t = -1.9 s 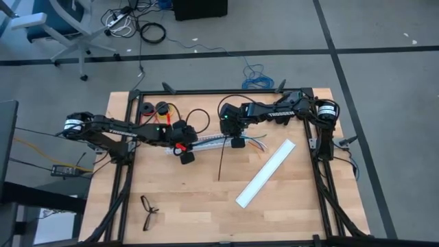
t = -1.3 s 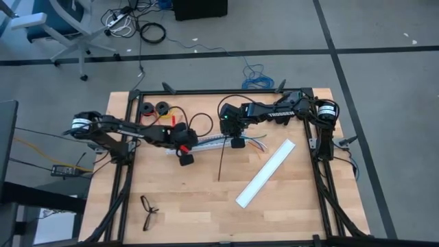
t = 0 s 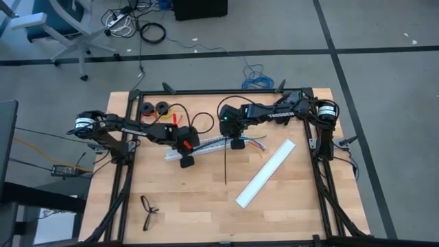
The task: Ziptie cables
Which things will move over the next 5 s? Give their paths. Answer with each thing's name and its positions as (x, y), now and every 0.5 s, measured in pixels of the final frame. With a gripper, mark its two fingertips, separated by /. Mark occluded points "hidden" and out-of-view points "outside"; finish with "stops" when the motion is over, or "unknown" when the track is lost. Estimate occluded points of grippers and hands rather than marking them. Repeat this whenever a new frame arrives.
multicolored cable bundle: (224, 140) (215, 141) (211, 142) (209, 141) (209, 141) (209, 141) (209, 141) (209, 141) (209, 141) (209, 141) (212, 142)
black zip tie: (226, 161) (222, 163) (218, 163) (216, 162) (216, 161) (214, 161) (214, 161) (214, 161) (214, 161) (219, 159) (231, 151)
robot's left gripper: (194, 152)/(194, 152) (183, 154)/(183, 154) (178, 156)/(178, 156) (182, 150)/(182, 150) (183, 145)/(183, 145) (182, 140)/(182, 140) (179, 135)/(179, 135) (178, 132)/(178, 133) (176, 127)/(177, 129) (176, 142)/(176, 142) (191, 160)/(191, 160)
robot's right gripper: (227, 135)/(227, 135) (228, 135)/(228, 135) (228, 135)/(228, 135) (228, 135)/(228, 135) (227, 136)/(227, 133) (240, 128)/(240, 123) (263, 152)/(265, 148) (247, 165)/(249, 162) (234, 151)/(234, 151) (235, 142)/(235, 142) (231, 132)/(231, 132)

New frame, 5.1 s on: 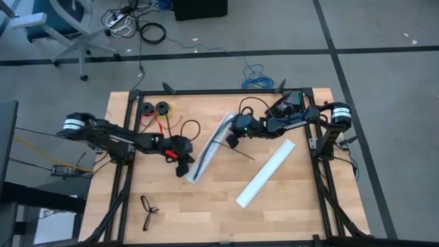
black zip tie: (233, 150) (229, 136) (229, 135) (230, 137) (230, 137) (230, 137) (230, 136) (229, 132) (227, 127) stops
white duct cover strip: (265, 173) (265, 173) (265, 173) (265, 173) (265, 173) (265, 173) (266, 176) (268, 180) (260, 180) (241, 169) (230, 161)
robot's left gripper: (195, 162)/(195, 162) (216, 166)/(216, 166) (220, 161)/(220, 161) (211, 158)/(211, 158) (196, 156)/(196, 156) (194, 160)/(194, 160) (197, 167)/(197, 167) (197, 171)/(198, 172) (197, 173)/(197, 173) (194, 168)/(194, 168) (189, 166)/(190, 166)
robot's right gripper: (229, 129)/(229, 129) (212, 139)/(212, 139) (211, 139)/(211, 139) (223, 129)/(223, 129) (258, 160)/(258, 160) (267, 174)/(267, 173) (268, 183)/(267, 179) (268, 185)/(268, 184) (258, 192)/(258, 192) (233, 172)/(233, 172) (223, 162)/(223, 162)

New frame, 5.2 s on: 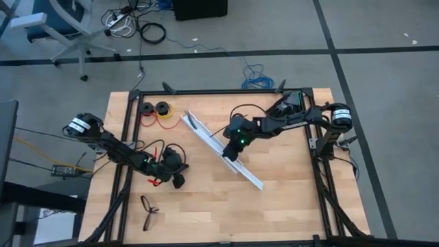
black zip tie: (227, 127) (227, 127) (227, 127) (227, 127) (227, 127) (227, 127) (227, 128) (224, 131) (222, 136) stops
white duct cover strip: (228, 158) (225, 159) (225, 159) (225, 159) (225, 159) (225, 159) (225, 159) (231, 161) (247, 163) (252, 164) (253, 162)
robot's left gripper: (189, 166)/(189, 166) (189, 166)/(189, 166) (189, 160)/(189, 161) (189, 152)/(189, 152) (189, 155)/(189, 155) stops
robot's right gripper: (223, 157)/(223, 156) (222, 149)/(223, 147) (243, 141)/(243, 140) (270, 178)/(270, 178) (270, 190)/(270, 190) (258, 200)/(260, 196) (252, 186)/(253, 184) (256, 187)/(256, 187) (270, 195)/(270, 195) (273, 194)/(274, 193) (273, 192)/(274, 192)

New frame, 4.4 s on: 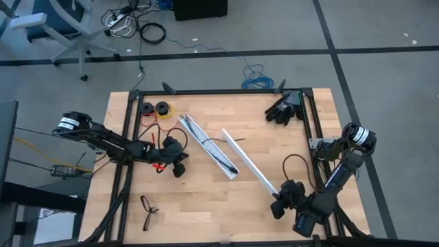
white duct cover strip: (252, 164) (253, 162) (254, 161) (254, 159) (254, 159) (254, 159) (254, 159) (246, 158) (238, 157) (241, 149) (246, 145)
robot's right gripper: (274, 195)/(274, 195) (272, 193)/(274, 191) (276, 192)/(276, 192) (283, 173)/(283, 173) (282, 166)/(282, 166) (265, 190)/(265, 190) (259, 181)/(260, 180) (258, 175)/(258, 175) (251, 169)/(251, 169) (238, 165)/(238, 165) (248, 166)/(248, 166)

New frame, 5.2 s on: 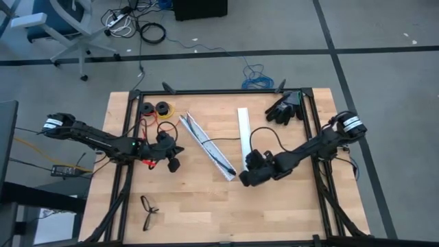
black zip tie: (223, 139) (223, 139) (223, 139) (223, 140) (223, 136) (226, 132) (226, 132) stops
white duct cover strip: (247, 145) (247, 145) (247, 145) (242, 143) (231, 147) (219, 158) (216, 161) (216, 161) (216, 161) (217, 161) (220, 159)
robot's left gripper: (184, 149)/(184, 149) (183, 149)/(183, 149) (183, 149)/(183, 149) (183, 149)/(183, 149) (182, 149)/(182, 149) (182, 149)/(182, 149) (182, 149)/(182, 149) (182, 149)/(182, 149) (182, 148)/(182, 148) (183, 151)/(183, 151) (192, 165)/(193, 165)
robot's right gripper: (246, 166)/(246, 166) (240, 155)/(240, 155) (240, 150)/(243, 148) (243, 152)/(243, 152) (234, 148)/(234, 148) (216, 156)/(216, 156) (216, 158)/(216, 158) (229, 169)/(229, 169) (241, 184)/(241, 184) (245, 200)/(246, 196) (245, 212)/(248, 207)

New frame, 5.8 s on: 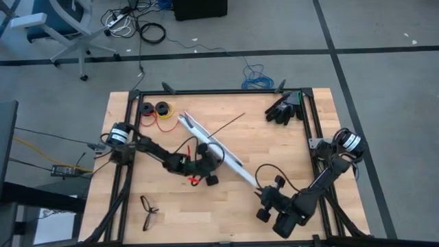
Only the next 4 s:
white duct cover strip: (224, 157) (227, 153) (229, 148) (233, 140) (242, 134) (246, 138) (250, 141) stops
robot's left gripper: (221, 160)/(221, 161) (221, 152)/(221, 152) (221, 151)/(221, 152) (221, 152)/(221, 152) (218, 153)/(218, 153) (213, 156)/(213, 156) stops
robot's right gripper: (255, 193)/(256, 190) (258, 175)/(259, 173) (252, 169)/(253, 166) (251, 164)/(251, 164) (270, 165)/(270, 165) (267, 171)/(267, 171) (265, 168)/(266, 168) (264, 168)/(266, 167) (265, 171)/(266, 170)

